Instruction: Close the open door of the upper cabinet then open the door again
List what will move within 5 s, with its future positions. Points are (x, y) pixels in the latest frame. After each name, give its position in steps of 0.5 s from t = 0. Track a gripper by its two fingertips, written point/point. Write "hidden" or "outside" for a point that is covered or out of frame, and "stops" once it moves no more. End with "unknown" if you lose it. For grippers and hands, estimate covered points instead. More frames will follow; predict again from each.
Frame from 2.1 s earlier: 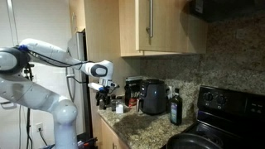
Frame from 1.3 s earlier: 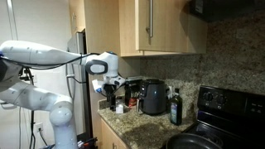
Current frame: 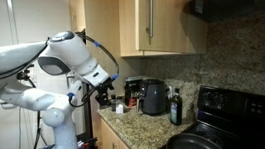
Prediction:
wooden cabinet door with metal handle: (162, 25) (162, 25) (162, 25) (162, 25) (162, 25) (162, 25) (160, 25) (154, 26) (155, 26) (157, 26) (158, 26)
gripper: (111, 105)/(113, 90) (114, 90)/(118, 73) (113, 80)/(117, 60) (112, 62)/(118, 34) (121, 40)/(123, 11) (137, 8)/outside (145, 18)/outside (127, 34)/(129, 16) (111, 57)/(114, 45) (112, 55)/(115, 43) (124, 44)/(125, 32)

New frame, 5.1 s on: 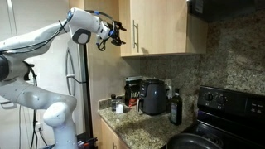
wooden cabinet door with metal handle: (159, 26) (160, 26) (161, 26) (163, 26) stops
gripper: (126, 42)/(126, 30) (133, 38)/(133, 26) (136, 38)/(136, 28) (135, 36)/(136, 26) (137, 39)/(138, 30) (139, 44)/(139, 38) (136, 44)/(134, 42) (136, 42)/(134, 42) (142, 38)/(141, 40) (141, 38)/(139, 40) (143, 37)/(141, 38)

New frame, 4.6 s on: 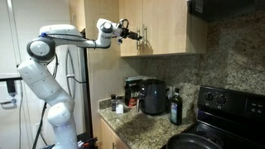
wooden cabinet door with metal handle: (164, 26) (164, 26) (165, 26) (165, 26) (165, 26) (164, 26) (162, 26) (160, 26) (157, 26) (155, 26) (154, 26)
gripper: (142, 37)/(139, 39) (144, 37)/(141, 38) (146, 35)/(143, 36) (147, 34)/(146, 35) (146, 35)/(146, 35) (145, 35)/(145, 35) (140, 33)/(140, 33) (136, 32)/(136, 32) (135, 31)/(135, 31) (129, 28)/(129, 28) (129, 28)/(129, 28)

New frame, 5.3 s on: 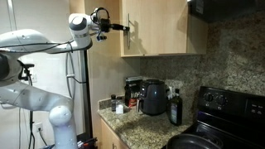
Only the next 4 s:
gripper: (129, 28)/(129, 28) (127, 25)/(128, 25) (126, 35)/(128, 35) (132, 70)/(133, 69) (122, 77)/(123, 76) (124, 43)/(125, 46) (123, 28)/(125, 32) (133, 22)/(136, 22) (140, 19)/(144, 18)

